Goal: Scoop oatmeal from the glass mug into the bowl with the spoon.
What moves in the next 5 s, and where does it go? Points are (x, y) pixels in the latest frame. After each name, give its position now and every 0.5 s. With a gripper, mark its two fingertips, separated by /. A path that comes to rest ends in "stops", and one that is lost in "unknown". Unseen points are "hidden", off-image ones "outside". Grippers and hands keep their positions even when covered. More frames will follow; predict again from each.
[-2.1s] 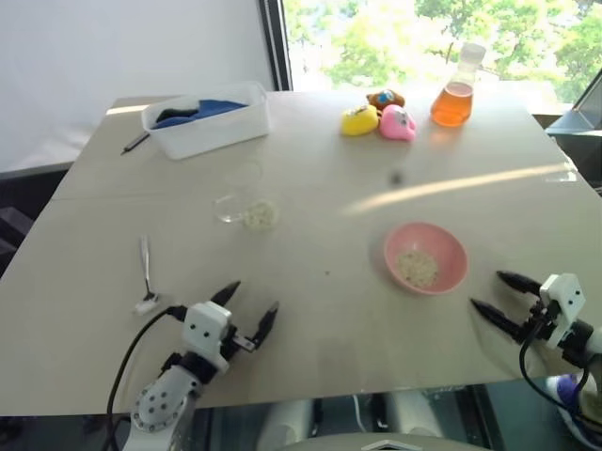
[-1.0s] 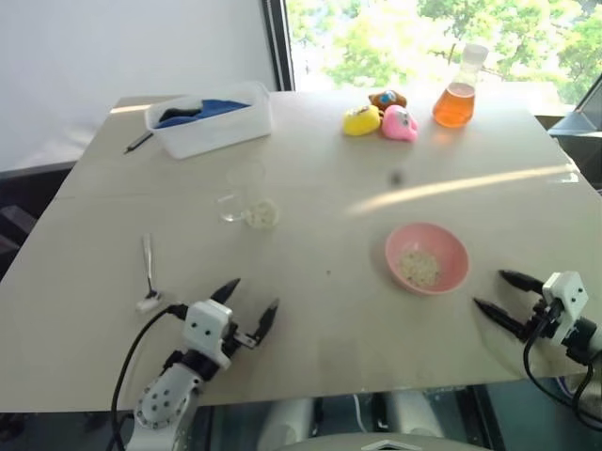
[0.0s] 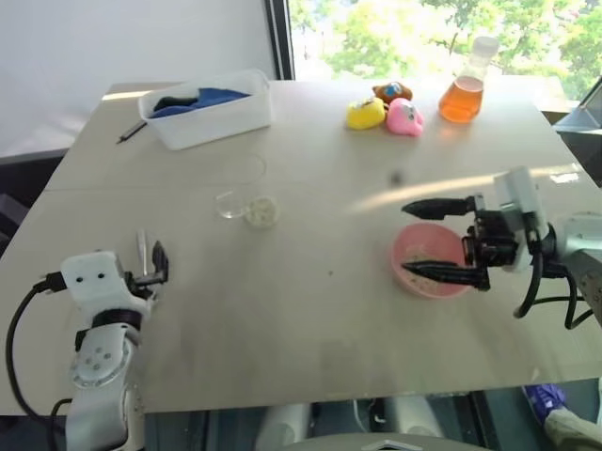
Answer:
metal spoon: (145, 272) (146, 271) (144, 271) (144, 275) (169, 275) (228, 269) (287, 262) (303, 264) (309, 265) (309, 260) (320, 250)
left gripper: (111, 252)/(157, 241) (121, 273)/(162, 263) (132, 281)/(155, 273) (142, 281)/(148, 279) (167, 282)/(173, 281) (225, 272)/(231, 274) (283, 263)/(288, 266) (297, 267)/(302, 270) (301, 271)/(306, 274) (292, 259)/(302, 278) (232, 232)/(259, 252)
right gripper: (401, 265)/(401, 210) (395, 272)/(391, 213) (393, 272)/(389, 213) (389, 269)/(386, 211) (373, 261)/(375, 210) (338, 245)/(349, 212) (304, 230)/(324, 214) (296, 227)/(316, 216) (309, 225)/(315, 222) (317, 220)/(322, 218) (329, 209)/(334, 207)

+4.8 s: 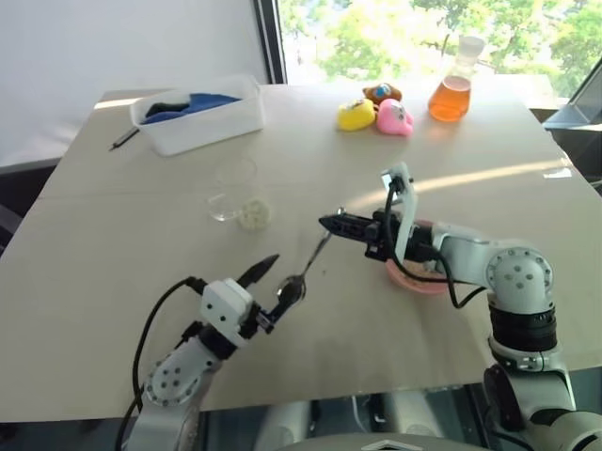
metal spoon: (310, 260) (334, 234) (340, 224) (343, 219) (343, 206) (330, 153) (316, 169) (312, 196) (327, 183) (363, 168) (391, 158)
glass mug with oatmeal: (242, 195) (242, 195) (242, 195) (244, 193) (250, 204) (282, 204) (299, 204) (304, 204) (309, 206) (329, 205) (345, 203)
left gripper: (279, 255)/(301, 285) (160, 197)/(197, 203) (194, 200)/(224, 210) (200, 190)/(229, 199) (220, 182)/(226, 189) (258, 178)/(263, 184) (280, 172)/(284, 178) (287, 171)/(290, 176) (291, 172)/(295, 178) (312, 172)/(315, 177) (327, 170)/(330, 176)
right gripper: (318, 220)/(323, 218) (346, 193)/(351, 191) (355, 181)/(359, 180) (357, 179)/(362, 178) (357, 165)/(362, 164) (345, 106)/(350, 105) (319, 131)/(324, 128) (312, 163)/(317, 160) (336, 148)/(340, 145) (383, 127)/(388, 125) (423, 115)/(428, 113)

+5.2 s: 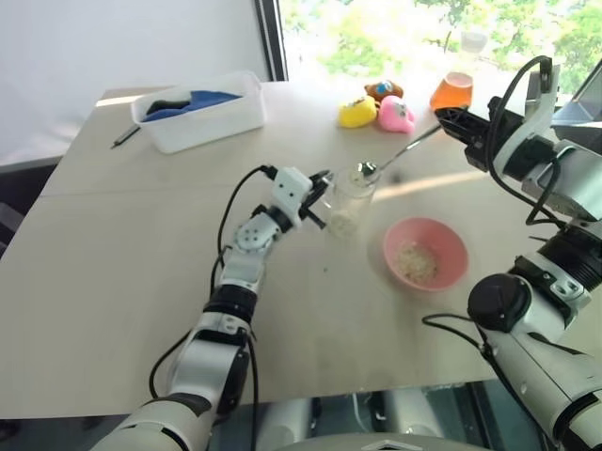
metal spoon: (399, 154) (428, 167) (459, 188) (476, 213) (453, 216) (436, 175) (395, 156) (361, 175) (340, 202) stops
glass mug with oatmeal: (348, 203) (348, 203) (348, 205) (348, 205) (349, 205) (348, 206) (343, 210) (337, 211) (326, 208) stops
left gripper: (328, 170)/(332, 176) (329, 170)/(333, 176) (329, 170)/(333, 176) (331, 171)/(334, 176) (332, 172)/(336, 177) (329, 174)/(333, 179) (325, 179)/(327, 185) (317, 181)/(320, 188) (305, 181)/(309, 188) (286, 187)/(302, 204) (245, 220)/(269, 238)
right gripper: (435, 112)/(439, 110) (467, 131)/(473, 129) (501, 155)/(506, 154) (507, 175)/(512, 174) (465, 173)/(469, 171) (452, 129)/(457, 127) (415, 108)/(420, 106) (383, 116)/(390, 114) (379, 110)/(390, 107) (391, 120)/(408, 115) (449, 184)/(479, 170)

